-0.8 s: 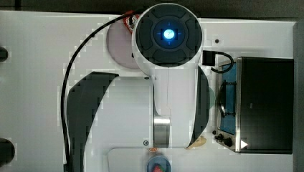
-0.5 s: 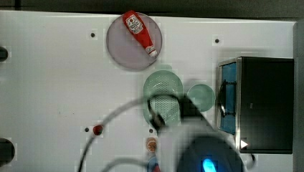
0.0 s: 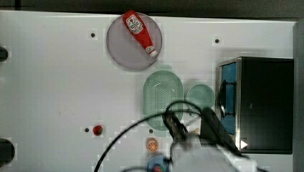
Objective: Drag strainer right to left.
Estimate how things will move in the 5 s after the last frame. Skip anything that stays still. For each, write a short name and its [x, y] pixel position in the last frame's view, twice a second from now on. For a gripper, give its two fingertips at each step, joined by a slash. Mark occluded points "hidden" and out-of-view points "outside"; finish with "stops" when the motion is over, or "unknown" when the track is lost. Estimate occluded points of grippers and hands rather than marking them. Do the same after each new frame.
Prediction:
green oval strainer: [163, 100] [163, 100] [163, 100] [163, 100] [151, 101] [138, 99] [125, 97] [109, 97] [93, 98] [78, 98] [69, 98]
gripper: [190, 149]/[172, 120] [168, 125]/[159, 103] [160, 118]/[155, 97] [152, 113]/[150, 94] [142, 116]/[139, 97] [134, 115]/[133, 96] [111, 111]/[111, 92] [89, 118]/[88, 99] [75, 112]/[76, 93] [67, 107]/[67, 88] [59, 109]/[60, 89]

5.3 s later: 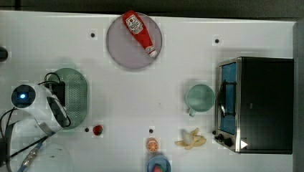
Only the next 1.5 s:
gripper: [56, 111]/[57, 92] [67, 112]/[63, 92] [119, 81]/[105, 53] [230, 98]/[215, 65]

